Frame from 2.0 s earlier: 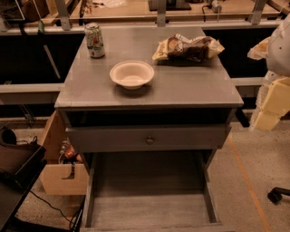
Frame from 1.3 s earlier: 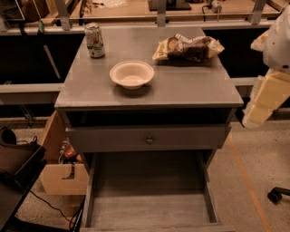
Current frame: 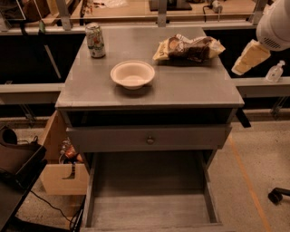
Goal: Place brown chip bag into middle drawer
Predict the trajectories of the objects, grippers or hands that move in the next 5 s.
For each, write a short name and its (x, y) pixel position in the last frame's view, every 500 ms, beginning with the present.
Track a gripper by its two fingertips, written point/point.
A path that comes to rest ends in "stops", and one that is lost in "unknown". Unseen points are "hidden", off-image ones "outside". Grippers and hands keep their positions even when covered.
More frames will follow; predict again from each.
brown chip bag: (188, 48) (188, 48) (188, 48) (188, 48) (188, 48) (188, 48) (187, 46) (189, 43) (190, 43) (190, 43) (190, 39)
robot gripper with yellow fingers: (236, 72)/(265, 10) (229, 73)/(260, 14) (210, 71)/(244, 14) (190, 67)/(225, 14) (182, 64)/(213, 17) (177, 61)/(204, 19) (175, 58)/(193, 24) (178, 51)/(188, 31) (179, 48)/(186, 34) (180, 46)/(184, 36) (179, 39)/(184, 31)

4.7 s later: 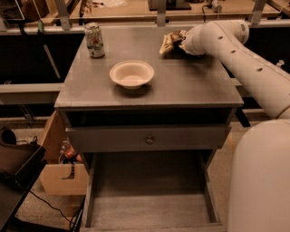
brown chip bag: (190, 43) (190, 38) (199, 28) (211, 16) (224, 4) (243, 10) (257, 13) (267, 11) (270, 17) (273, 46) (263, 126)
robot gripper with yellow fingers: (180, 46)/(184, 36) (179, 35)/(183, 28) outside outside outside outside outside outside outside outside (260, 117)/(267, 101)

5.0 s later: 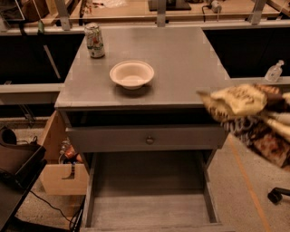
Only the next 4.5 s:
brown chip bag: (263, 126) (232, 164) (219, 174) (210, 169) (191, 165) (181, 176) (174, 180) (172, 181) (173, 180) (169, 202)
robot gripper with yellow fingers: (260, 117)/(267, 101) (223, 154)/(231, 141) (207, 163)/(215, 151) (198, 159)/(205, 148) (180, 157)/(186, 147) (171, 168)/(177, 158) (166, 173)/(172, 163) (164, 174)/(170, 164) (164, 174)/(171, 164) (161, 186)/(175, 156)

